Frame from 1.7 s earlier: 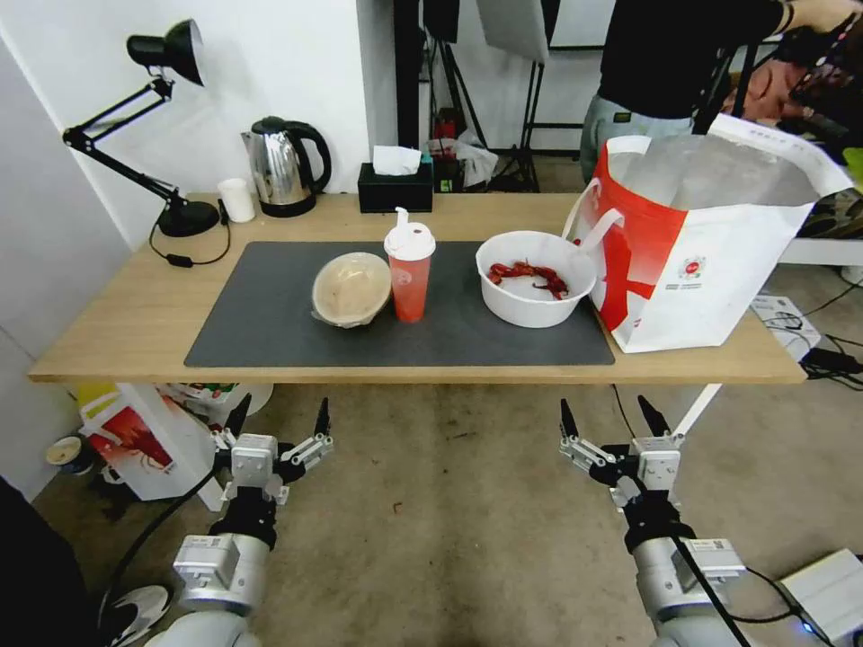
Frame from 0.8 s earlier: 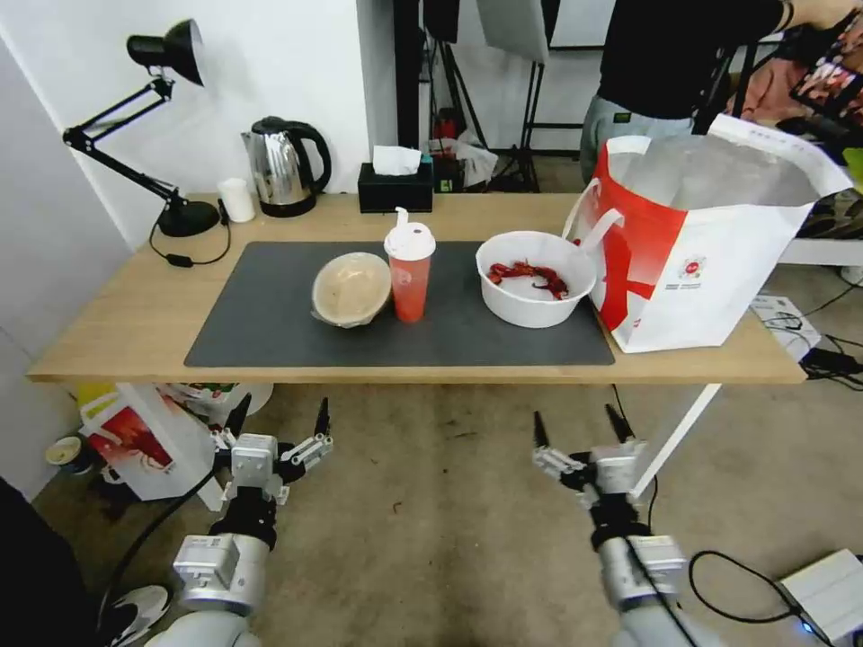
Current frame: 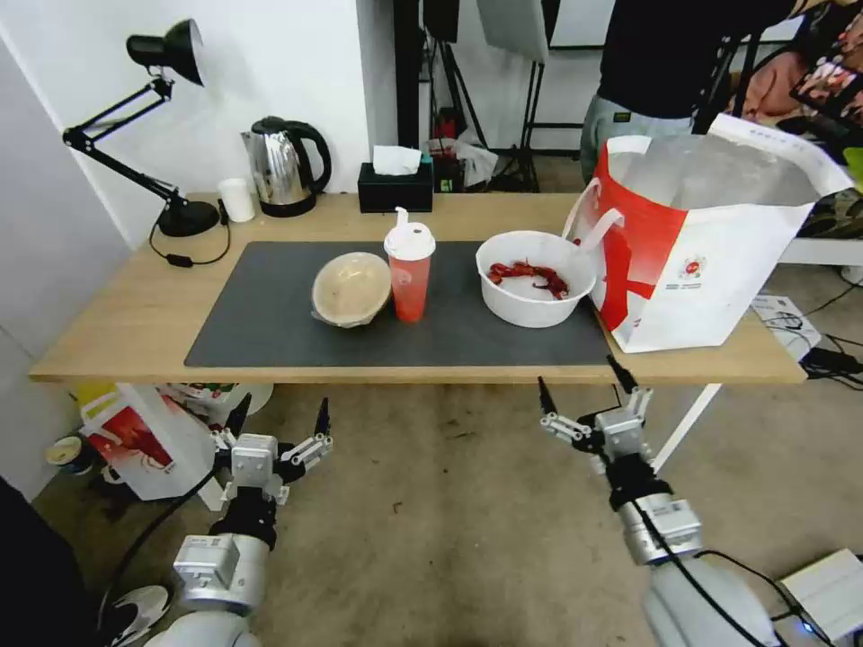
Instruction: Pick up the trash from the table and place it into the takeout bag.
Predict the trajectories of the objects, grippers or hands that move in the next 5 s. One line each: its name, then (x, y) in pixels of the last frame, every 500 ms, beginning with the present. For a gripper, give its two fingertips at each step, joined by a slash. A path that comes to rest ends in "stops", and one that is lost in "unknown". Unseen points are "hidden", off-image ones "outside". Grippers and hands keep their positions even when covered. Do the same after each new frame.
right gripper: (539, 376)/(608, 356) (541, 357)/(611, 327) (533, 316)/(600, 274) (525, 302)/(567, 246) (519, 299)/(530, 229) (537, 288)/(533, 226) (539, 279)/(535, 220) (521, 281)/(520, 229) (512, 292)/(511, 243) (525, 300)/(521, 250) (540, 310)/(532, 262)

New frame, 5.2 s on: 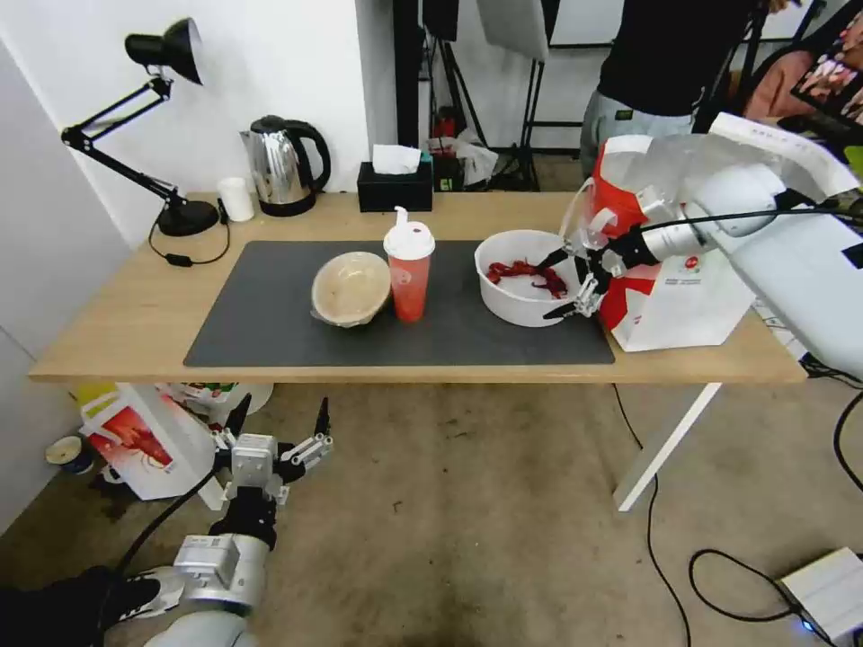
white plastic bowl with red food scraps: (534, 278) (533, 278) (533, 278) (532, 278) (532, 278) (531, 278) (528, 273) (524, 268) (521, 259) (519, 242) (517, 226)
right gripper: (543, 317)/(534, 270) (543, 322)/(533, 274) (542, 327)/(532, 279) (541, 326)/(531, 280) (540, 324)/(530, 280) (539, 322)/(530, 280) (531, 311)/(526, 278) (523, 300)/(523, 276) (518, 287)/(520, 268) (517, 269)/(520, 249) (517, 252)/(519, 230)

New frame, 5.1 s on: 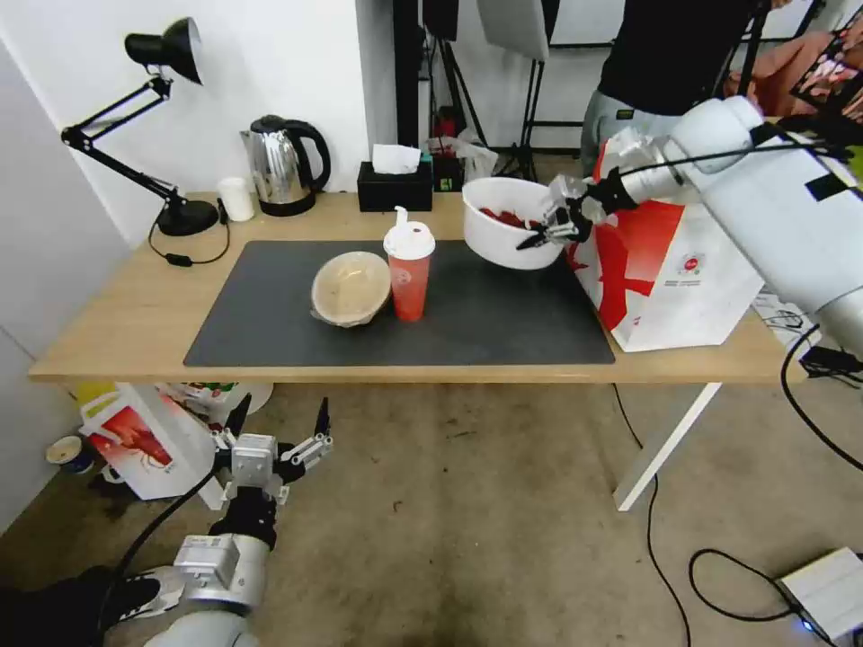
white plastic bowl with red food scraps: (516, 222) (495, 164) (484, 113) (496, 89) (539, 84) (621, 102) (643, 131) (650, 151) (647, 158) hidden hidden
right gripper: (516, 248)/(519, 226) (495, 190)/(502, 168) (480, 139)/(489, 117) (492, 115)/(503, 93) (536, 108)/(548, 87) (617, 126)/(632, 105) (641, 155)/(657, 136) (647, 179)/(662, 162) (642, 190)/(657, 174) (639, 185)/(653, 156) (637, 180)/(650, 138)

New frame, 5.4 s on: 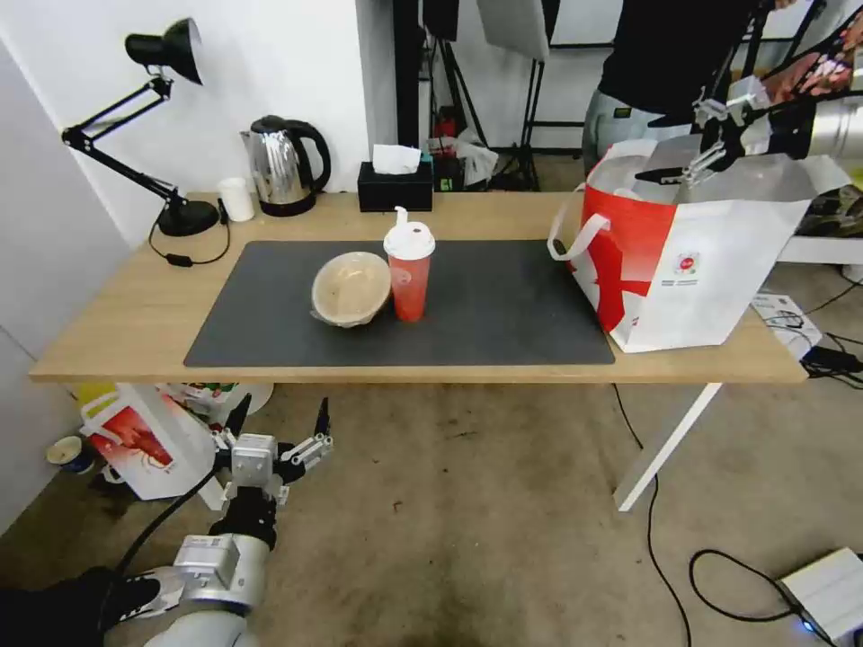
right gripper: (635, 177)/(647, 124) (624, 145)/(645, 92) (605, 99)/(654, 48) (582, 71)/(661, 47) (563, 153)/(650, 135) (544, 261)/(636, 243) (529, 353)/(623, 333) (523, 379)/(615, 356) (517, 404)/(607, 378) (507, 421)/(593, 391) (506, 430)/(590, 401)

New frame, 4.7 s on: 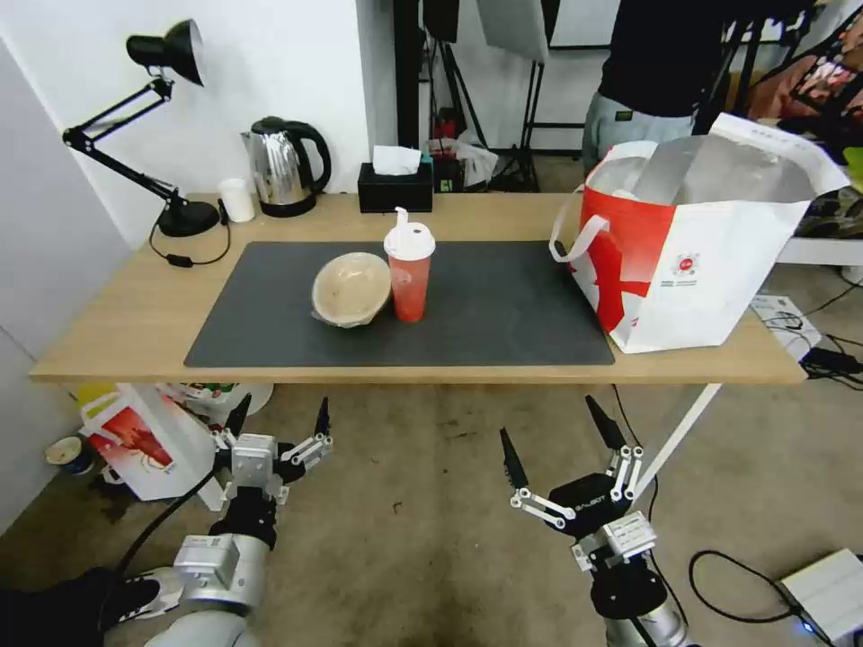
right gripper: (503, 427)/(588, 395) (508, 431)/(592, 404) (527, 418)/(613, 403) (534, 411)/(621, 401) (543, 399)/(633, 391) (567, 345)/(672, 335) (510, 277)/(600, 250) (442, 276)/(509, 242) (418, 300)/(474, 270) (424, 291)/(480, 266) (430, 281)/(486, 262)

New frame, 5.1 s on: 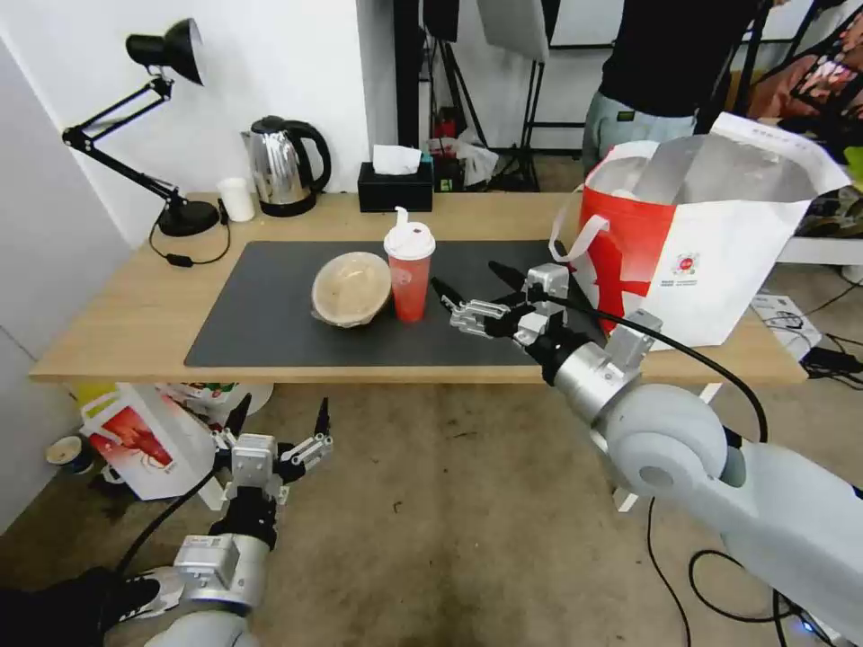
right gripper: (431, 279)/(488, 262) (431, 276)/(486, 262) (431, 273)/(484, 262) (427, 272)/(478, 262) (417, 274)/(466, 265) (408, 275)/(456, 265) (399, 273)/(447, 262) (391, 271)/(438, 258) (386, 270)/(431, 258) (383, 271)/(426, 261) (382, 272)/(422, 263)

